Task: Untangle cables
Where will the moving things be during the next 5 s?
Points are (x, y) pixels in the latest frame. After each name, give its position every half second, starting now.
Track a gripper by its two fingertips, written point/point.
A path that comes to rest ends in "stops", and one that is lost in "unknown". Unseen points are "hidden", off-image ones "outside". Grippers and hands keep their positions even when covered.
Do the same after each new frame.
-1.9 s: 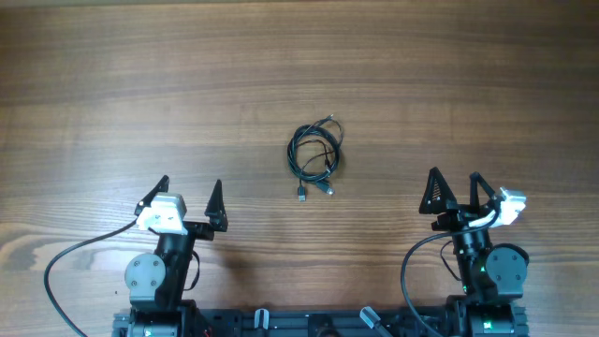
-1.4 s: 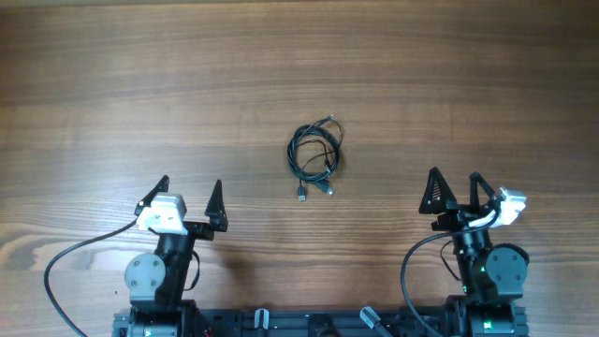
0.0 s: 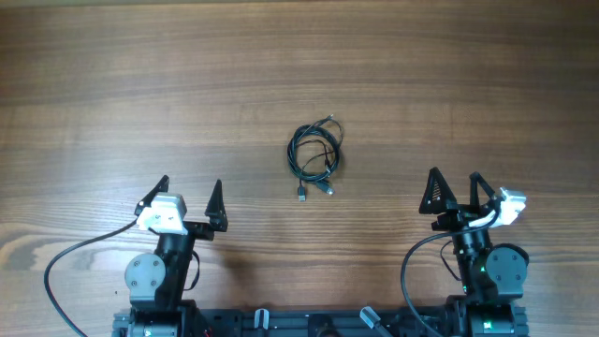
tangled black cables: (314, 155) (314, 155) (314, 155) (314, 155) (314, 155) (314, 155) (314, 155) (314, 155) (315, 155) (317, 157) (336, 114)
robot's left gripper: (168, 177)/(217, 181) (168, 177)/(217, 181) (168, 177)/(217, 181) (170, 177)/(217, 180) (175, 176)/(222, 183) (191, 142)/(237, 150) (260, 138)/(298, 146) (277, 133)/(306, 137) (306, 145)/(323, 148) (324, 165)/(324, 165) (315, 123)/(315, 123)
robot's right gripper: (434, 169)/(472, 174) (434, 169)/(472, 174) (434, 169)/(472, 174) (419, 175)/(461, 171) (402, 184)/(442, 173) (396, 157)/(433, 147) (397, 147)/(434, 146) (399, 151)/(430, 156) (399, 153)/(431, 159) (400, 154)/(432, 160) (392, 150)/(419, 154)

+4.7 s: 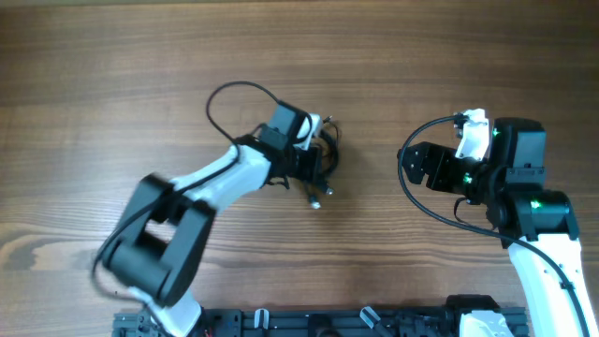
tangled black cables: (318, 157) (323, 122) (302, 133) (300, 131) (307, 137) (302, 142) (311, 146) (316, 154) (307, 155) (352, 168) (335, 155)
robot's left gripper: (318, 164)/(318, 164) (298, 123)/(299, 124) (293, 121)/(293, 121) (292, 121)/(294, 121) (254, 143)/(282, 141) (258, 138)/(277, 138) (276, 143)/(291, 145) (318, 155)/(322, 159) (296, 144)/(297, 144) (240, 137)/(241, 137) (236, 138)/(248, 136)
robot's right gripper: (400, 154)/(432, 160) (365, 147)/(387, 146) (306, 140)/(325, 148) (308, 139)/(309, 139) (309, 139)/(309, 139) (304, 148)/(304, 148) (304, 149)/(304, 149) (303, 146)/(304, 146) (337, 154)/(338, 155) (403, 174)/(405, 175) (345, 134)/(345, 134)

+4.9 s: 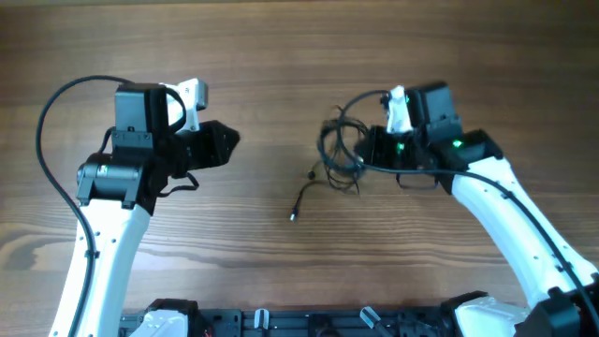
tangled black cables: (339, 157) (320, 146) (325, 148) (333, 149) (342, 146) (352, 146) (341, 150) (295, 164) (295, 164) (295, 164) (313, 117)
robot's left gripper: (230, 138)/(240, 136) (259, 128)/(271, 127) (289, 131)/(297, 130) (303, 133)/(316, 133) (333, 134)/(337, 135) (331, 137)/(331, 137) (277, 134)/(277, 134) (256, 157)/(278, 154) (269, 163)/(282, 158) (270, 164)/(270, 164) (291, 111)/(291, 111)
robot's right gripper: (354, 145)/(354, 145) (333, 137)/(334, 137) (332, 138)/(332, 138) (331, 138)/(332, 138) (356, 140)/(356, 141) (381, 140)/(382, 140) (372, 141)/(387, 146) (365, 145)/(384, 150) (366, 146)/(384, 151) (363, 146)/(380, 150) (335, 119)/(345, 120)

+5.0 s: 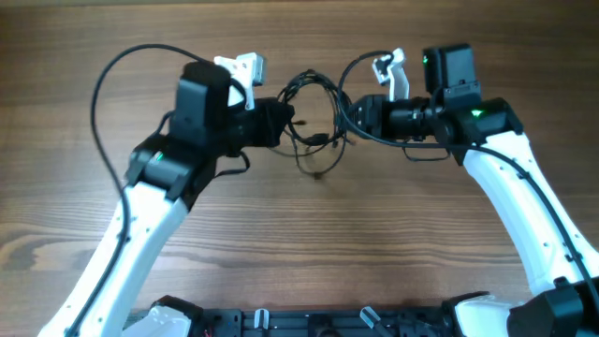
tangled black cables: (313, 117) (314, 125) (316, 133) (231, 160) (237, 174) (272, 181) (278, 184) (278, 153) (268, 137) (251, 145) (245, 151)
robot's left gripper: (291, 111)/(291, 111) (293, 120)/(294, 120) (232, 118)/(232, 118) (133, 125)/(133, 125) (243, 106)/(244, 106) (253, 128)/(282, 127) (266, 140)/(282, 139) (273, 32)/(273, 32) outside stops
robot's right gripper: (335, 119)/(345, 120) (329, 129)/(340, 132) (362, 136)/(371, 140) (407, 133)/(417, 138) (363, 113)/(378, 116) (365, 116)/(391, 121) (370, 119)/(400, 125) (361, 116)/(386, 122) (319, 108)/(333, 110) (252, 140)/(270, 142) (236, 134)/(250, 135)

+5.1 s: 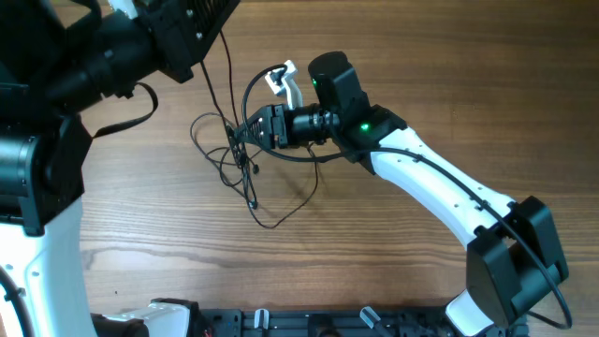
tangled black cables: (244, 152) (241, 154) (225, 140) (219, 149) (216, 156) (217, 159) (215, 154) (227, 153) (253, 157) (258, 150) (264, 149)
robot's left gripper: outside outside outside outside outside outside outside outside outside (133, 49)/(153, 40) (247, 103)/(268, 103)
robot's right gripper: (235, 135)/(249, 135) (262, 160)/(273, 162) (317, 133)/(330, 137) (254, 128)/(269, 114) (224, 150)/(241, 144) (227, 157)/(243, 155) (227, 155)/(246, 153) (267, 146)/(268, 146) (326, 141)/(326, 141) (310, 120)/(310, 120) (321, 129)/(321, 129)

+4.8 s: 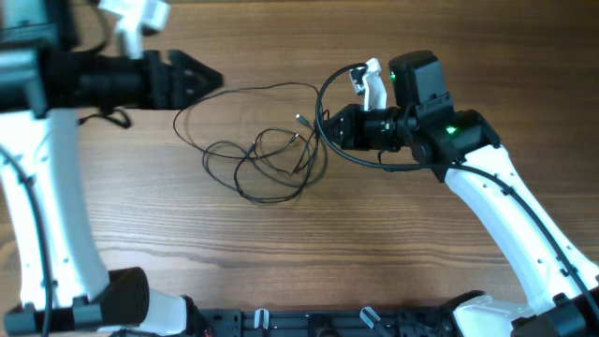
tangled black cables: (262, 148) (267, 151) (271, 153) (300, 158) (312, 155) (316, 152) (316, 152) (300, 150) (287, 155) (285, 156) (282, 149)
robot's left gripper: (201, 82)/(224, 81) (282, 111)/(298, 114) (322, 121)/(337, 122) (308, 118)/(316, 117) (305, 109)/(322, 110) (368, 129)/(393, 138) (361, 151)/(380, 158) (346, 124)/(346, 124) (270, 93)/(270, 93) (271, 93)/(271, 93) (272, 83)/(272, 83)
robot's right gripper: (321, 130)/(321, 130) (331, 119)/(331, 119) (332, 120)/(333, 120) (396, 128)/(396, 129) (366, 120)/(402, 136) (451, 114)/(487, 144) (448, 117)/(485, 144) (433, 118)/(462, 133) (321, 103)/(341, 101) (278, 117)/(301, 117) (278, 120)/(291, 122)

